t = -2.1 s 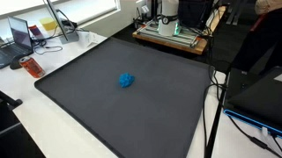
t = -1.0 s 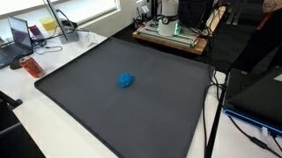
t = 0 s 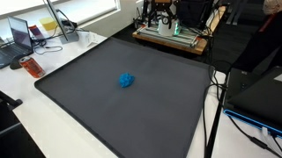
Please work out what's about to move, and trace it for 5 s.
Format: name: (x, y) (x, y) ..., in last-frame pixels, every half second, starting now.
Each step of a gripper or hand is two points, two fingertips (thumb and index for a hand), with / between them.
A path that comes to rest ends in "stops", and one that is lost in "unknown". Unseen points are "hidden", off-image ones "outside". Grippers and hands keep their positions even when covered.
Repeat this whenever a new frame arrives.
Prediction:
gripper: (150, 27)/(169, 29) (141, 39)/(159, 44) (133, 47)/(148, 55) (132, 56)/(145, 66) (130, 63)/(142, 73) (128, 69)/(140, 80) (124, 70)/(136, 83) (123, 73)/(137, 85) (123, 72)/(138, 83) (119, 69)/(135, 79) (117, 74)/(132, 83)

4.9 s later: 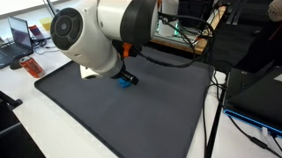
operator's hand: outside (280, 55)/(278, 61) (274, 43)/(269, 55) (264, 38)/(258, 51) (257, 29)/(253, 41) (254, 20)/(250, 34) (254, 10)/(252, 23) (252, 5)/(250, 17) (251, 1)/(247, 12) (250, 0)/(248, 7) outside
gripper: (118, 73)/(133, 81) (114, 76)/(128, 84) (111, 76)/(123, 83) (108, 76)/(118, 81) (104, 76)/(113, 78) (101, 76)/(109, 76) (101, 74)/(110, 71) (104, 70)/(113, 66) (107, 67)/(117, 63) (110, 64)/(121, 60) (113, 59)/(124, 54)

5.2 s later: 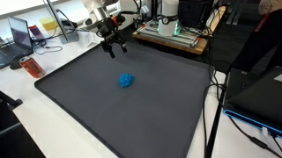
gripper: (115, 58)/(126, 53) (118, 55)/(131, 52) (123, 54)/(137, 54) (133, 56)/(146, 59) (134, 60)/(146, 65) (133, 60)/(146, 65) (134, 62)/(148, 67) (132, 66)/(146, 71) (129, 70)/(142, 75) (128, 72)/(141, 78) (128, 73)/(142, 78)

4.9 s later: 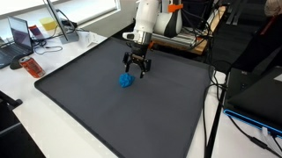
gripper: (128, 73)/(141, 78) (127, 73)/(140, 79) (127, 74)/(140, 79) (128, 72)/(141, 78) (128, 70)/(142, 75) (128, 70)/(142, 75) (127, 72)/(141, 77) (125, 72)/(138, 78) (124, 74)/(137, 80) (124, 77)/(133, 82) (126, 79)/(130, 81)

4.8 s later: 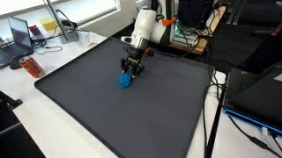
gripper: (125, 78)/(131, 81) (126, 80)/(128, 81) (125, 78)/(133, 82) (124, 75)/(137, 80) (122, 67)/(136, 72) (127, 61)/(141, 65) (129, 56)/(143, 64) (133, 56)/(147, 64) (133, 57)/(148, 64) (134, 56)/(148, 66) (131, 63)/(145, 76)

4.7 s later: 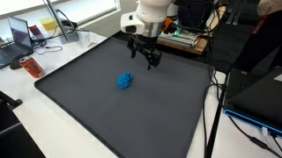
gripper: (134, 58)/(148, 69) (130, 66)/(144, 79) (128, 69)/(138, 84) (131, 68)/(140, 84) (133, 69)/(140, 85) (134, 72)/(140, 89) (134, 68)/(140, 84) (134, 65)/(141, 80) (133, 63)/(143, 75) (135, 62)/(147, 72) (133, 62)/(146, 70)

